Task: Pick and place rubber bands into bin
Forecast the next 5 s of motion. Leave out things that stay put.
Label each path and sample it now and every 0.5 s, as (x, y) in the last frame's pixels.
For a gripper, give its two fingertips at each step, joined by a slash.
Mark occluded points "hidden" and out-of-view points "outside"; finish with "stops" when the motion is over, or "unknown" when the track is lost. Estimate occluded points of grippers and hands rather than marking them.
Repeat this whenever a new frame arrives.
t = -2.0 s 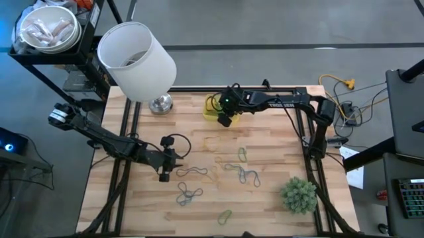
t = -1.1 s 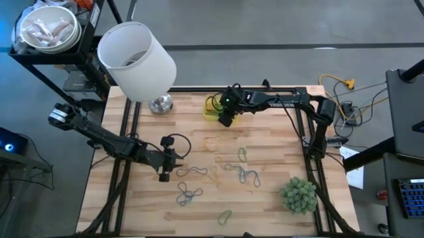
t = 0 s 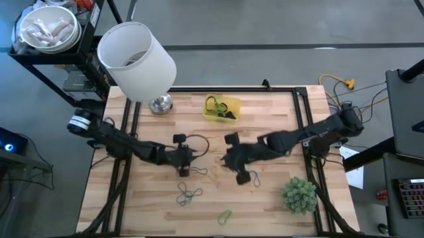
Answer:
orange rubber band: (211, 144) (211, 144) (211, 144) (211, 144) (211, 144) (211, 144) (208, 144) (205, 144) (202, 144) (207, 128) (212, 112)
robot's left gripper: (197, 151)/(198, 156) (198, 144)/(199, 147) (200, 142)/(201, 146) (201, 142)/(203, 146) (203, 145)/(204, 149) (202, 145)/(203, 149) (202, 146)/(202, 146) (203, 141)/(203, 141) (204, 139)/(204, 139) (209, 128)/(209, 128) (215, 104)/(215, 104)
robot's right gripper: (222, 165)/(221, 161) (231, 178)/(231, 175) stops

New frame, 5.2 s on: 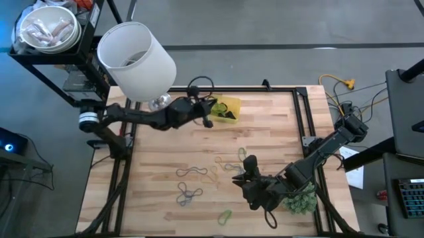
robot's left gripper: (216, 98)/(216, 98) (219, 101)/(219, 101) (217, 101)/(217, 102) (214, 103)/(215, 107) (203, 133)/(203, 138) (190, 154)/(189, 160) stops
robot's right gripper: (233, 180)/(233, 178) (234, 180)/(233, 178) (234, 180)/(233, 178) (234, 180)/(234, 178) (238, 177)/(237, 175) (240, 162)/(240, 159) (246, 151)/(247, 150) (243, 151)/(244, 150) (243, 153)/(246, 148) (244, 153)/(247, 150) (245, 153)/(246, 153)

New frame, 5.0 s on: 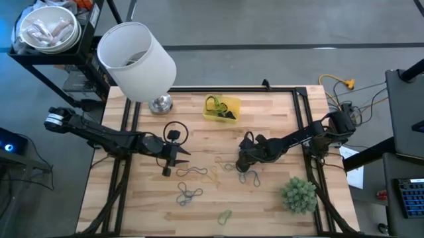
robot's left gripper: (190, 154)/(189, 160) (190, 154)/(189, 160) (190, 154)/(189, 160) (190, 154)/(189, 160) (190, 154)/(189, 160) (190, 154)/(189, 160) (190, 154)/(189, 160) (190, 155)/(189, 160) (188, 159)/(187, 164) (186, 164)/(185, 169) (185, 166)/(185, 170)
robot's right gripper: (245, 153)/(246, 153) (242, 151)/(242, 151) (236, 146)/(236, 146) (230, 134)/(230, 134) (229, 109)/(229, 109) (229, 99)/(229, 99) (229, 102)/(229, 102) (227, 105)/(230, 101) (219, 121)/(220, 116) (221, 148)/(221, 144) (222, 154)/(221, 151)

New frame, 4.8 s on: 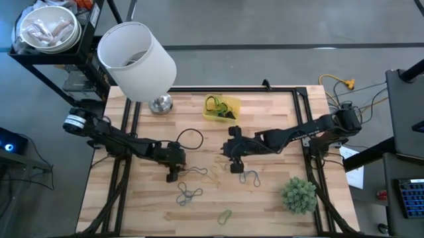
robot's left gripper: (186, 165)/(185, 170) (185, 167)/(185, 172) (184, 168)/(184, 173) (183, 167)/(183, 172) (183, 168)/(183, 170) (185, 159)/(185, 159) (186, 163)/(186, 164) (184, 162)/(184, 165) (183, 163)/(183, 164) (187, 158)/(187, 158) (188, 151)/(188, 151)
robot's right gripper: (221, 154)/(221, 150) (223, 155)/(222, 152) (223, 155)/(223, 152) (223, 155)/(223, 152) (224, 155)/(223, 152) (224, 155)/(223, 152) (223, 155)/(223, 152) (223, 155)/(223, 152) (223, 155)/(223, 152) (223, 155)/(223, 152) (229, 146)/(230, 144)

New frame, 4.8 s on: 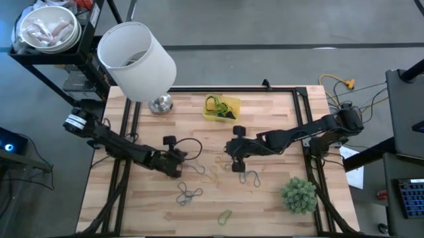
long gray rubber band: (191, 168) (190, 161) (192, 140) (202, 114) (213, 108) (217, 108) stops
robot's left gripper: (187, 154)/(187, 154) (191, 146)/(191, 146) (201, 129)/(201, 129) (206, 103)/(206, 103) (213, 95)/(213, 95) (218, 98)/(218, 98) (215, 99)/(215, 99) (211, 100)/(213, 104) (197, 128)/(198, 132) (189, 139)/(189, 144) (189, 139)/(189, 144)
robot's right gripper: (225, 151)/(225, 148) (233, 146)/(234, 143) (234, 148)/(235, 145) (234, 148)/(235, 145) (234, 148)/(234, 145) (234, 148)/(235, 145) (234, 148)/(234, 145) (236, 149)/(236, 147) (236, 162)/(236, 160) (236, 165)/(236, 162) (233, 164)/(233, 162)

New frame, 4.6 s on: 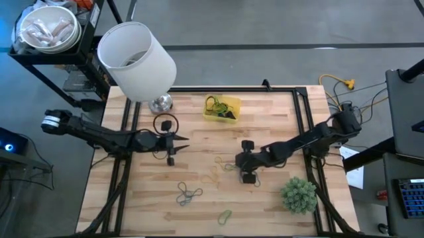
small gray-green rubber band: (232, 167) (232, 167) (232, 167) (232, 167) (232, 167) (231, 167) (230, 166) (229, 165) (227, 157) (225, 140) (225, 128)
robot's right gripper: (236, 165)/(236, 162) (231, 165)/(231, 163) (228, 165)/(228, 163) (226, 166)/(226, 163) (226, 166)/(226, 163) (227, 165)/(227, 162) (228, 164)/(228, 164) (224, 160)/(224, 160) (224, 155)/(224, 155) (221, 133)/(221, 133) (225, 99)/(225, 99)

